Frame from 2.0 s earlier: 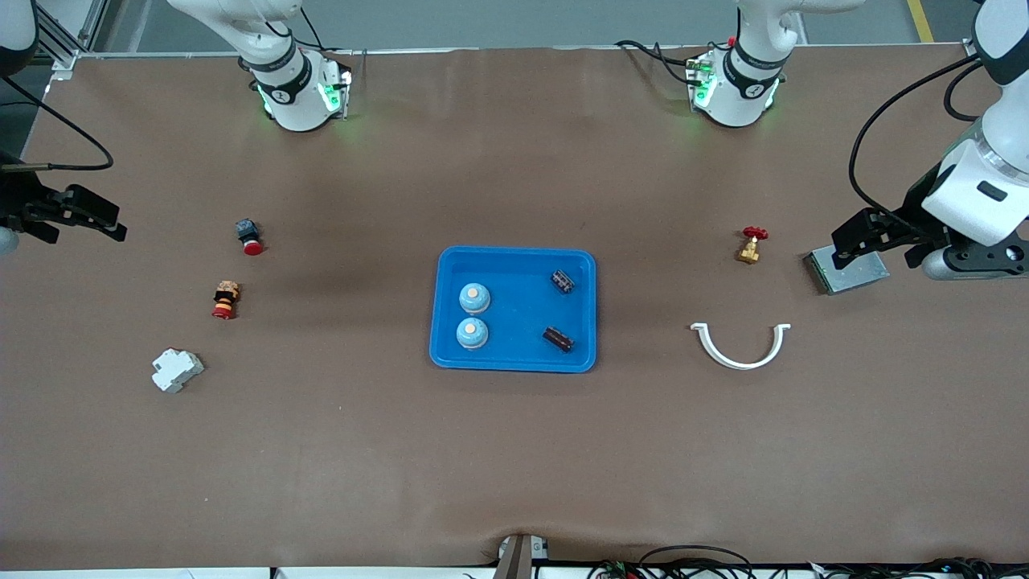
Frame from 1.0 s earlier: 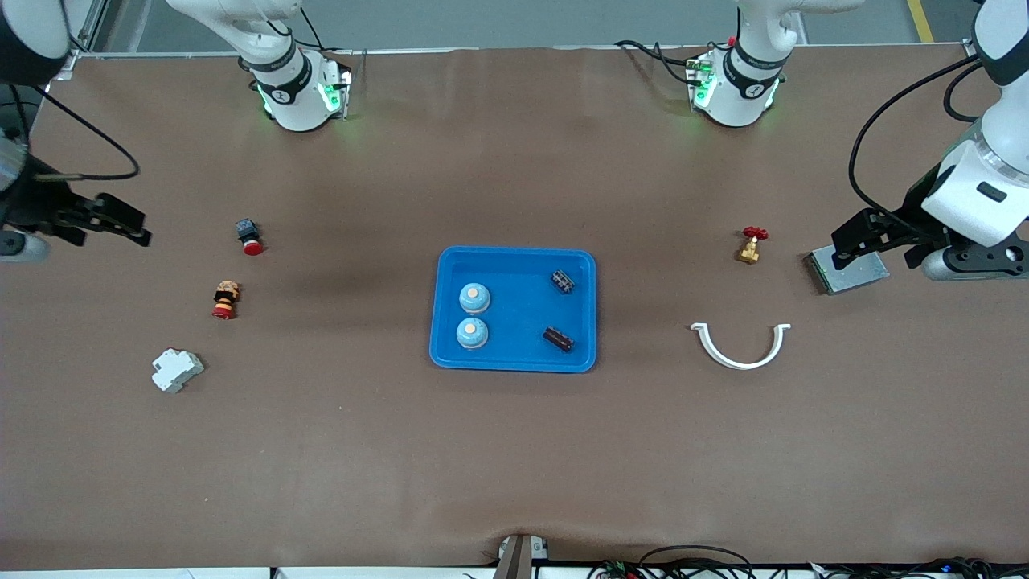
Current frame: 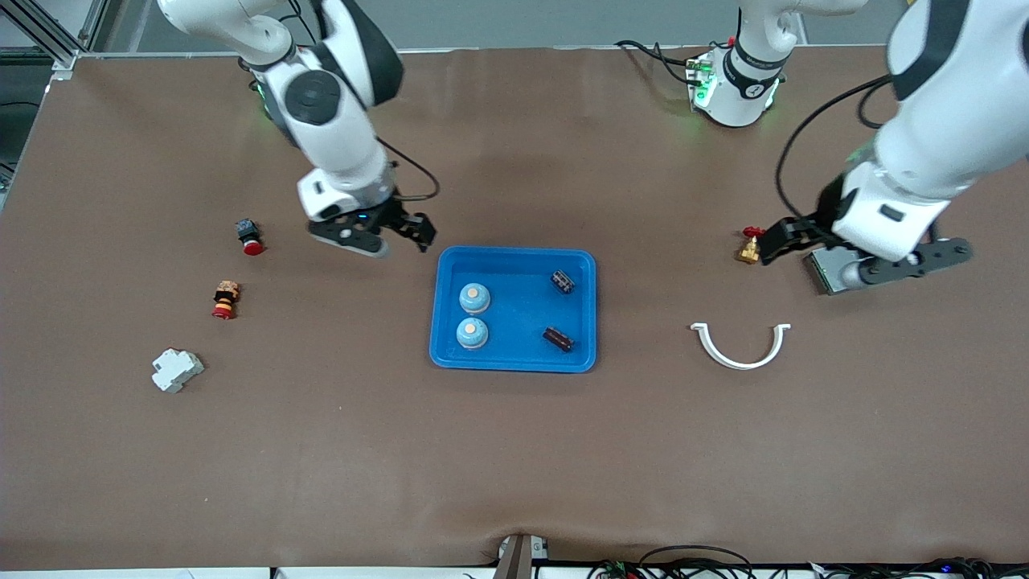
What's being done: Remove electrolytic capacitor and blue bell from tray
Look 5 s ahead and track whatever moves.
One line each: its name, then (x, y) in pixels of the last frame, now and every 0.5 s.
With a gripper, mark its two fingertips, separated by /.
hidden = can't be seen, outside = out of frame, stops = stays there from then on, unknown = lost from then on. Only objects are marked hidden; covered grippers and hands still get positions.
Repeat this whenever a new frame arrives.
light blue bell: (474, 298) (474, 298) (474, 298) (474, 298) (474, 298) (474, 298) (474, 298) (475, 298) (469, 292) (437, 269) (384, 262)
robot's left gripper: (766, 261)/(824, 247) (636, 269)/(681, 240) (576, 305)/(612, 272) (567, 344)/(591, 308) (550, 334)/(572, 298) (546, 339)/(569, 305) (549, 348)/(572, 315) (549, 351)/(572, 318) (553, 347)/(567, 327) (554, 346)/(562, 335) (556, 347)/(564, 336)
robot's right gripper: (377, 235)/(421, 247) (440, 231)/(479, 247) (465, 236)/(503, 251) (472, 242)/(509, 258) (465, 272)/(500, 289) (457, 287)/(492, 305) (457, 287)/(492, 305) (466, 294)/(489, 305) (471, 287)/(495, 298) (441, 258)/(470, 266) (366, 253)/(395, 256)

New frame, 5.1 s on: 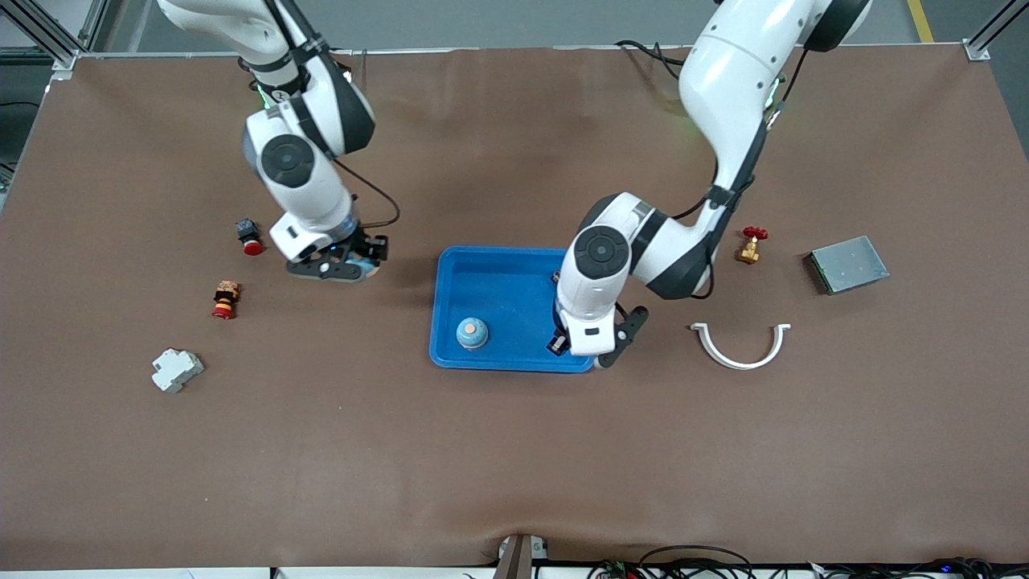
light blue bell: (363, 264) (296, 295) (280, 304) (270, 310) hidden (265, 314) stops
dark brown electrolytic capacitor: (559, 344) (632, 364) (681, 378) (726, 392) (746, 401) stops
robot's left gripper: (564, 346)/(573, 334) (634, 364)/(645, 353) (704, 383)/(716, 373) (740, 393)/(753, 385) (743, 399)/(755, 390) (739, 406)/(750, 398) (738, 407)/(749, 399) (736, 410)/(752, 398) (732, 419)/(765, 394) (728, 401)/(764, 374) (654, 369)/(688, 336)
robot's right gripper: (348, 258)/(377, 261) (275, 294)/(304, 292) (254, 315)/(281, 311) (240, 316)/(279, 310) (265, 305)/(307, 301) (347, 295)/(390, 301) (401, 313)/(442, 326) (437, 318)/(476, 333) (453, 316)/(491, 332) stops

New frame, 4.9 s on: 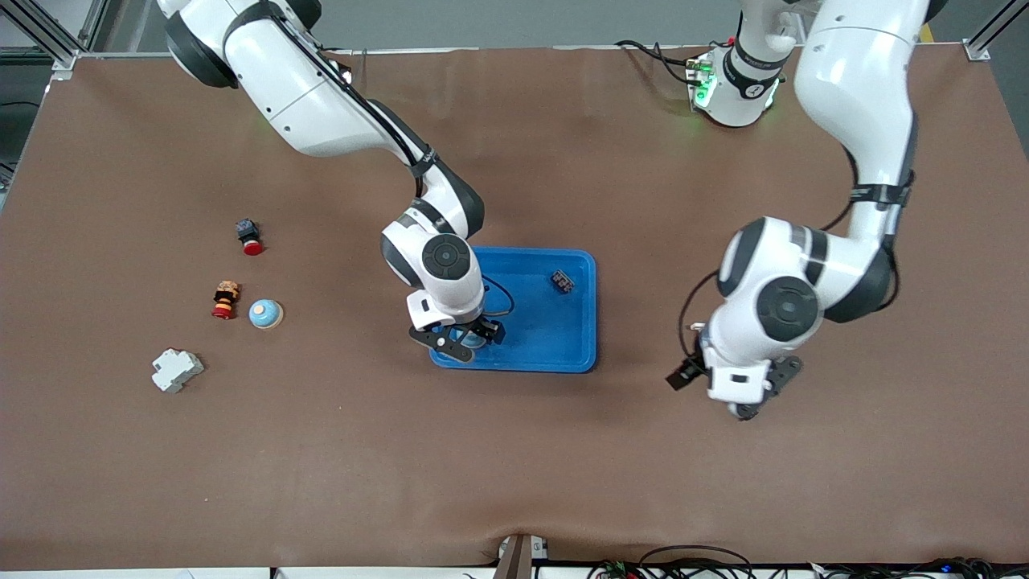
light blue bell: (471, 333) (471, 333) (439, 333) (396, 332) (353, 331) (339, 325) (329, 319) (329, 315) stops
robot's left gripper: (678, 377)/(714, 346) (607, 346)/(637, 312) (573, 330)/(600, 295) (561, 322)/(588, 288) (556, 318)/(581, 285) (548, 312)/(573, 279) (547, 309)/(571, 276) (551, 302)/(574, 270) (550, 302)/(573, 270) stops
robot's right gripper: (452, 323)/(489, 340) (461, 327)/(487, 339) (455, 326)/(483, 338) (389, 329)/(420, 335) (340, 330)/(368, 331) (314, 326)/(342, 325) (314, 319)/(342, 318) (314, 313)/(342, 312) (305, 312)/(345, 311) (278, 297)/(323, 297) (248, 291)/(298, 295)

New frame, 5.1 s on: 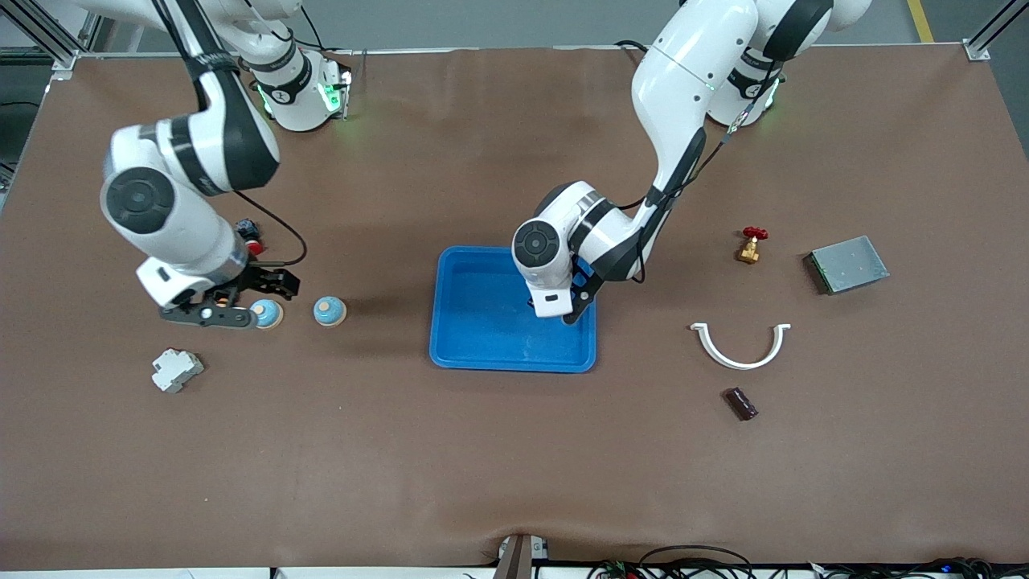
robot's left gripper: (550, 298)/(564, 278) (553, 294)/(562, 282) (553, 307)/(562, 295) (594, 302)/(606, 289) (694, 282)/(711, 274) (761, 288)/(779, 285) (748, 308)/(765, 305) (735, 323)/(752, 321) (733, 324)/(749, 322) (732, 323)/(748, 321) (730, 325)/(760, 321)
robot's right gripper: (233, 290)/(284, 295) (179, 272)/(239, 280) (115, 246)/(178, 253) (83, 232)/(145, 239) (68, 220)/(128, 227) (46, 232)/(107, 239) (37, 237)/(103, 243) (41, 238)/(108, 242) (45, 238)/(111, 243) (61, 240)/(124, 244) (68, 241)/(131, 244)

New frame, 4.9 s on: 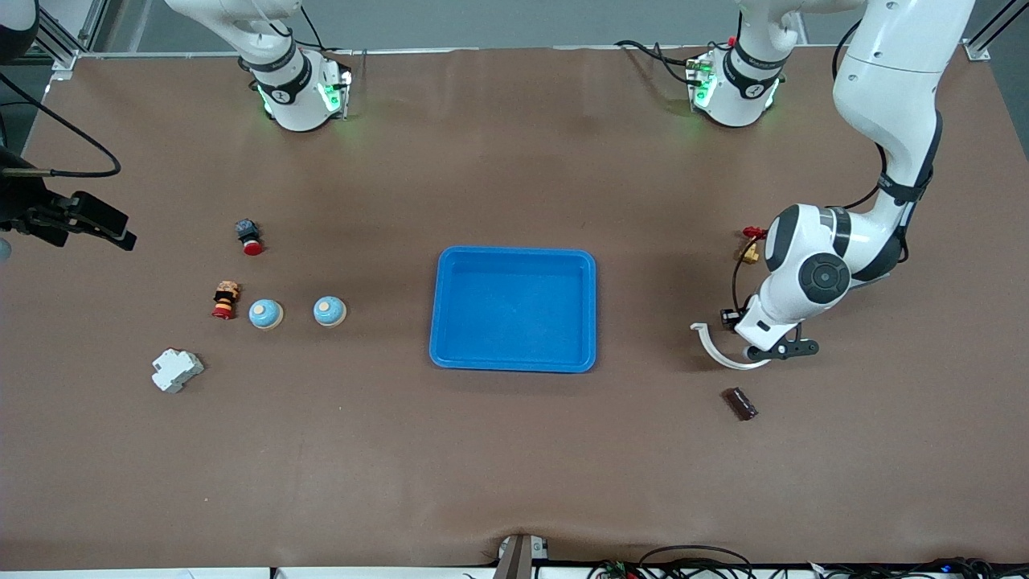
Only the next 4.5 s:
robot's left gripper: (732, 324)/(753, 321) (734, 330)/(778, 326) (798, 305)/(845, 307) (857, 272)/(910, 275) (900, 226)/(961, 228) (912, 220)/(981, 225) (865, 230)/(935, 239) (856, 234)/(926, 242) (862, 233)/(930, 235) (862, 218)/(930, 220)

